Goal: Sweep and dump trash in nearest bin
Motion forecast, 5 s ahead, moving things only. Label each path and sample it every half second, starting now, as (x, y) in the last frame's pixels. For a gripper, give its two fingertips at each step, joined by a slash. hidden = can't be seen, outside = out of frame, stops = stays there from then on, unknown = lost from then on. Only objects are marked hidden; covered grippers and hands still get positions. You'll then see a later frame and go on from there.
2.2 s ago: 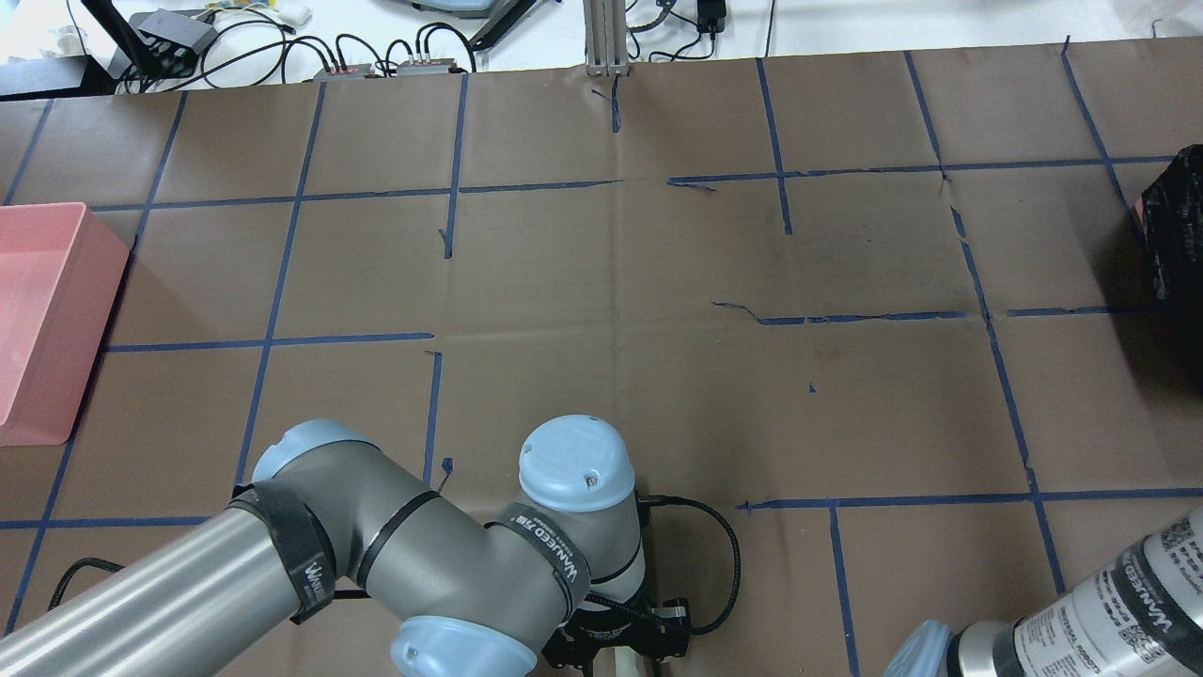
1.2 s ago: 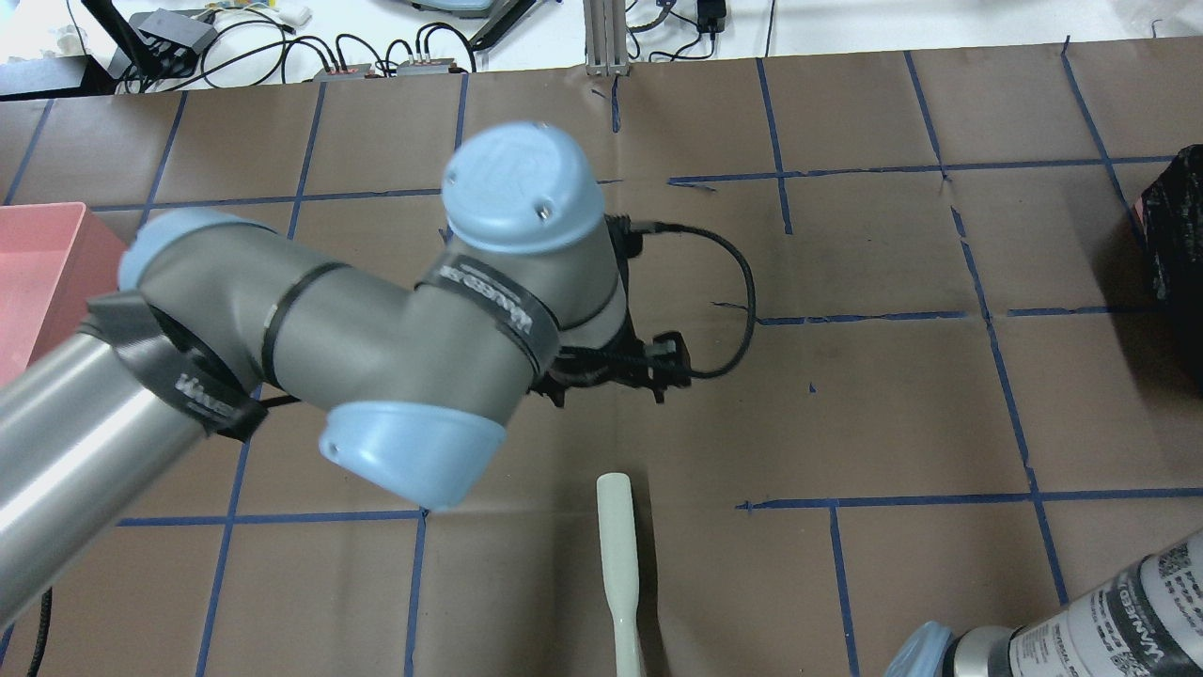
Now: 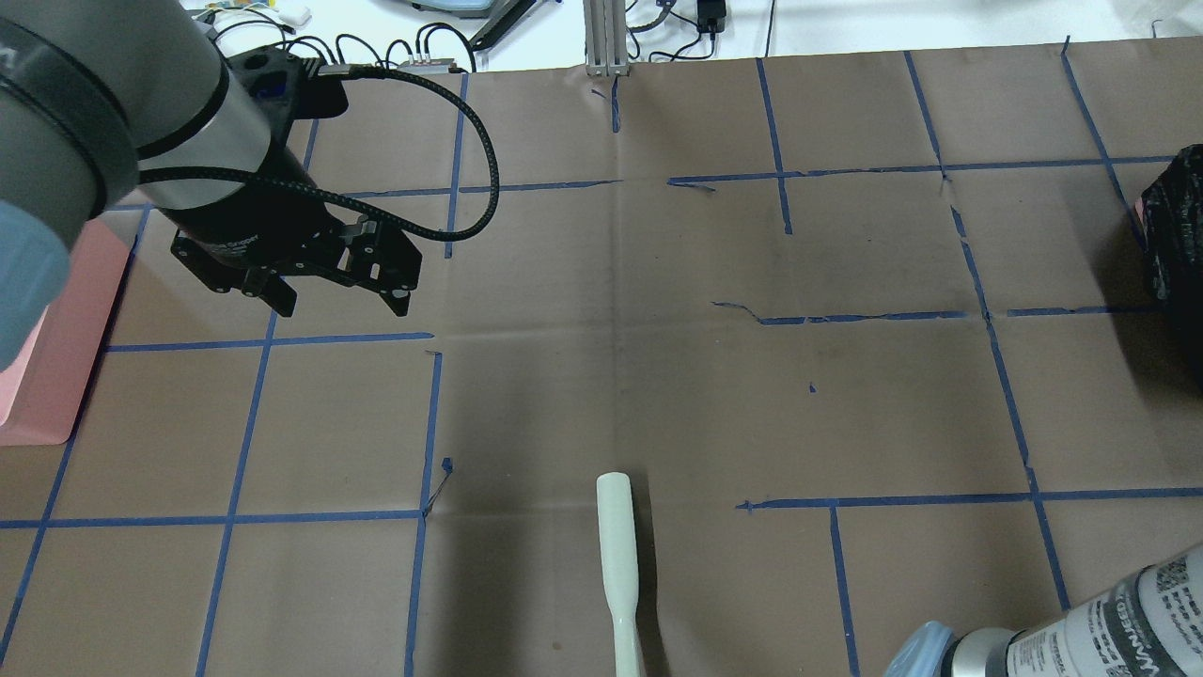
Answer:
pale green dustpan: hidden hidden hidden (1185, 161) (1111, 113) (970, 78) (823, 93) (678, 142) (629, 178) (614, 215) (610, 226)
robot's left gripper: (297, 307)/(401, 306) (283, 309)/(389, 312) (280, 298)/(384, 301) (278, 296)/(382, 299) (260, 295)/(366, 301) stops
robot's right gripper: outside outside outside outside outside (1080, 116)/(1091, 94) (876, 146)/(895, 130) (731, 199)/(754, 188) (648, 243)/(671, 237) (623, 268)/(646, 265) (617, 282)/(640, 280)

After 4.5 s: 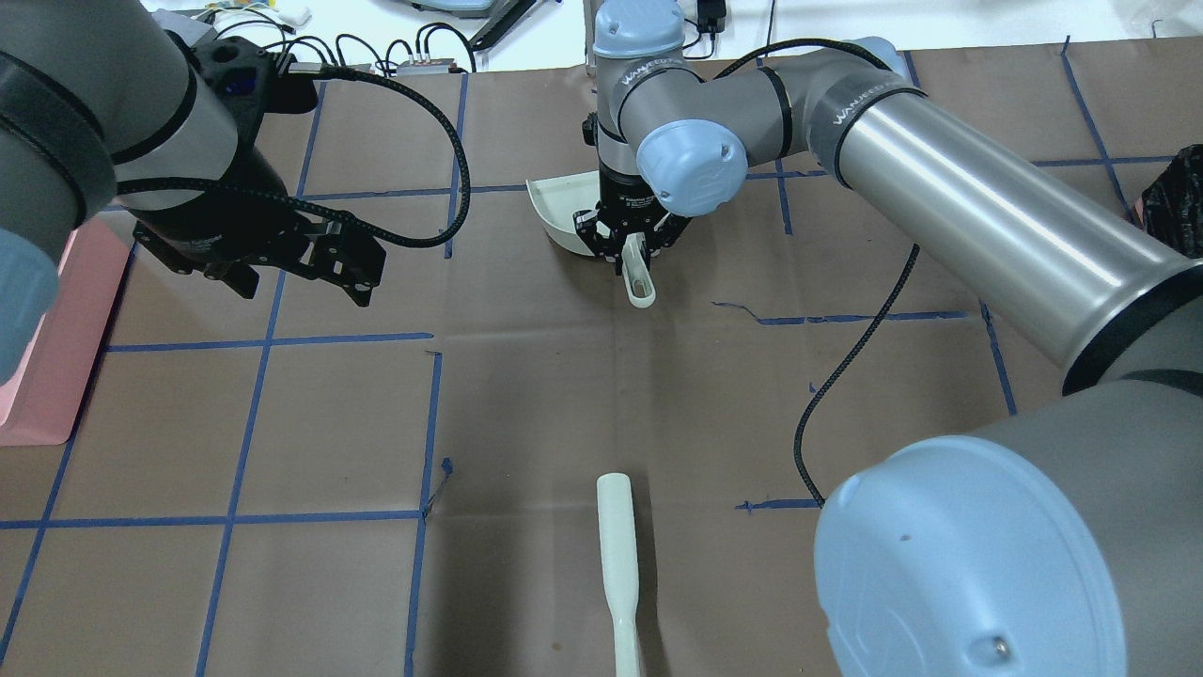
robot's right gripper: (622, 270)/(645, 267) (617, 283)/(640, 281) (620, 290)/(643, 288) (619, 287)/(642, 285) (612, 281)/(654, 278) (607, 255)/(677, 252) (652, 208)/(728, 199) (768, 177)/(850, 160) (830, 238)/(918, 218) (861, 276)/(954, 255) (879, 247)/(977, 227)

